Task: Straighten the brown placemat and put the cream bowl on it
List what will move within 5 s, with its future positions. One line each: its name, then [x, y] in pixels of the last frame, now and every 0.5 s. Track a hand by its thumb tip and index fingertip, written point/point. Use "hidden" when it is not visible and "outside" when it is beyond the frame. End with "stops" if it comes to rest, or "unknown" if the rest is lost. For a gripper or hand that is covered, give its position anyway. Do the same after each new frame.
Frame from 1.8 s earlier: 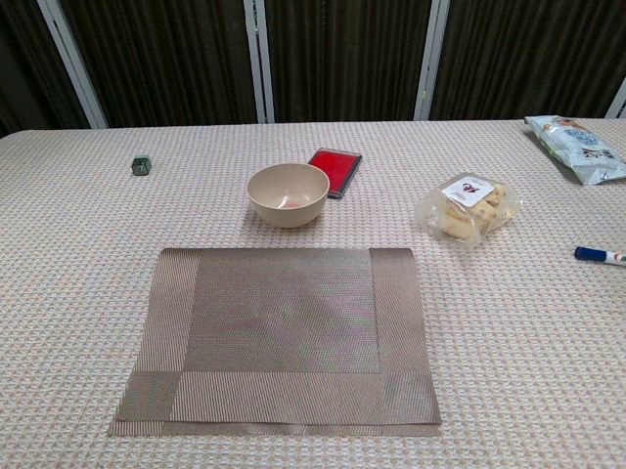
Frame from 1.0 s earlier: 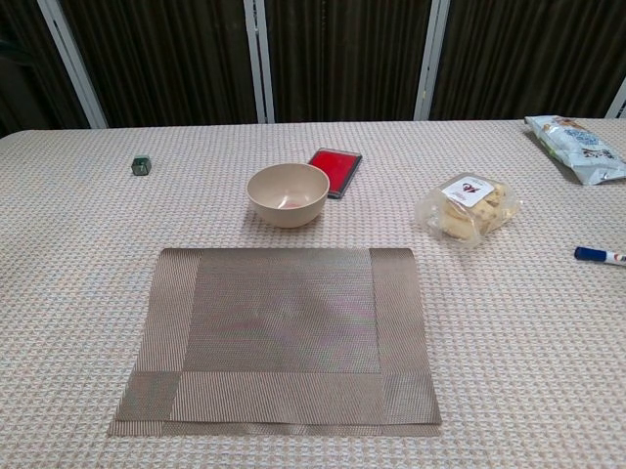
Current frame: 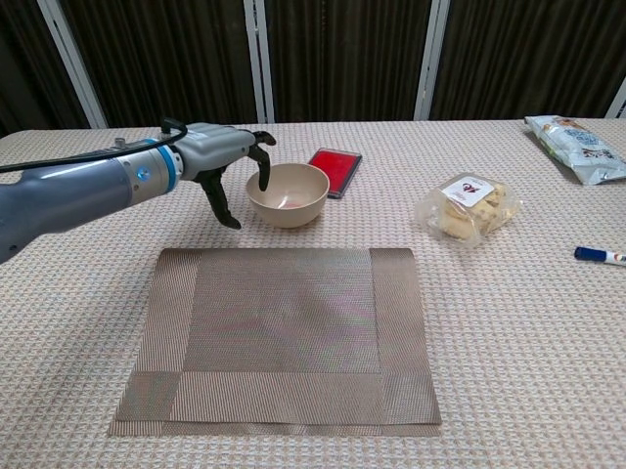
cream bowl: [288, 195] [291, 193] [233, 136] [58, 136] [45, 190] [47, 208] [47, 220] stops
left robot hand: [240, 227]/[263, 190] [268, 216]/[269, 196] [213, 168]/[211, 149] [43, 178]/[33, 159] [25, 227]/[19, 209] [36, 228]/[59, 181] [62, 279]/[110, 215] [102, 387]/[163, 323] [107, 418]/[166, 354] [120, 429]/[176, 369] [128, 416]/[182, 361]

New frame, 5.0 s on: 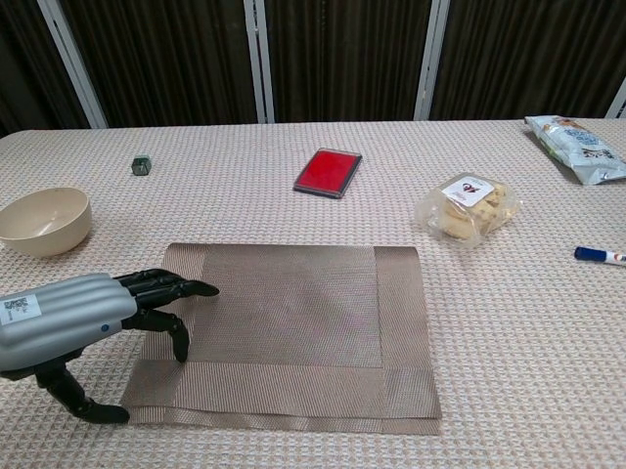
brown placemat: [286, 336] [286, 336] [286, 336] [286, 335] [285, 331] [281, 313] [286, 290] [266, 286] [264, 296] stops
left robot hand: [128, 416]/[182, 361] [139, 405]/[175, 369] [146, 390]/[165, 376] [156, 374]/[161, 377] [186, 305]/[191, 307] [229, 164]/[234, 163] [210, 133]/[214, 129] [162, 143]/[167, 126] [98, 138]/[103, 52] outside outside
right robot hand: outside outside outside outside outside outside outside outside outside [624, 308]/[532, 206] [541, 355]/[438, 251]

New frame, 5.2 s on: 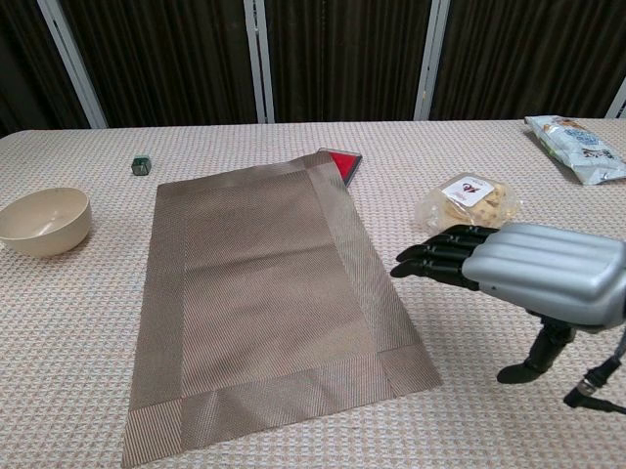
brown placemat: [264, 299] [264, 299] [264, 299] [263, 299] [261, 298] [283, 317] [363, 327] [417, 289] [429, 237] [402, 254] [402, 254]
right robot hand: [499, 378]/[391, 274] [471, 385]/[367, 289] [451, 384]/[352, 287] [433, 386]/[338, 286] [400, 362]/[329, 289] [374, 301]/[357, 309] [486, 290]/[474, 307] [492, 186]/[476, 194] [452, 109]/[446, 115] [529, 81]/[430, 0] outside

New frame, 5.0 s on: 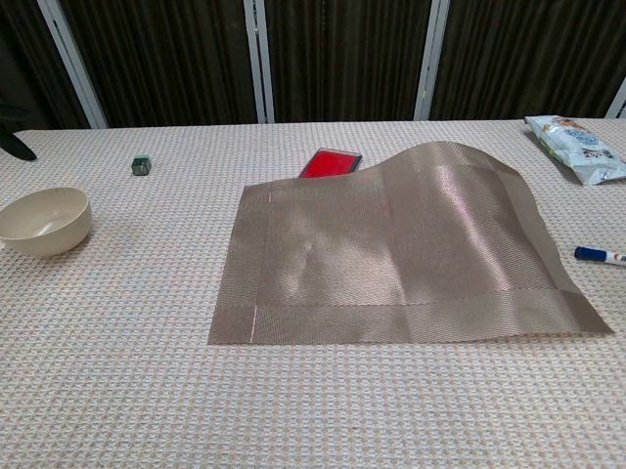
brown placemat: [402, 254] [402, 254] [402, 254] [402, 254] [402, 254] [403, 254] [404, 253] [396, 269] [364, 301] [317, 328] [288, 341]
left robot hand: [35, 158]/[29, 114] [113, 331]/[176, 237] [184, 330]/[230, 263] [206, 345]/[247, 280] [220, 348]/[259, 292] [230, 342]/[264, 295] [246, 319]/[268, 293] [247, 326]/[239, 315] [181, 371]/[178, 353] [112, 392]/[106, 375] [74, 398]/[69, 381]

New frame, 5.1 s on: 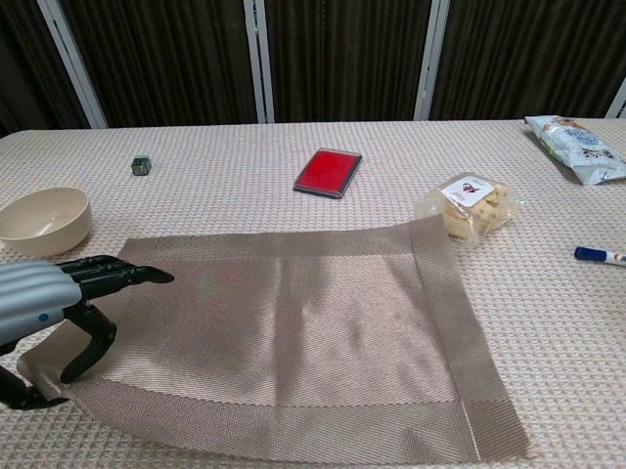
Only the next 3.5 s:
cream bowl: [43, 222] [43, 222] [43, 222] [43, 222] [45, 220] [62, 204] [182, 220] [258, 276]
left robot hand: [67, 399]/[64, 381] [34, 348]/[124, 206] outside [0, 249]/[3, 208] [13, 247]/[11, 228] [47, 238]/[44, 222] [155, 257]/[154, 241] [225, 311]/[228, 296]

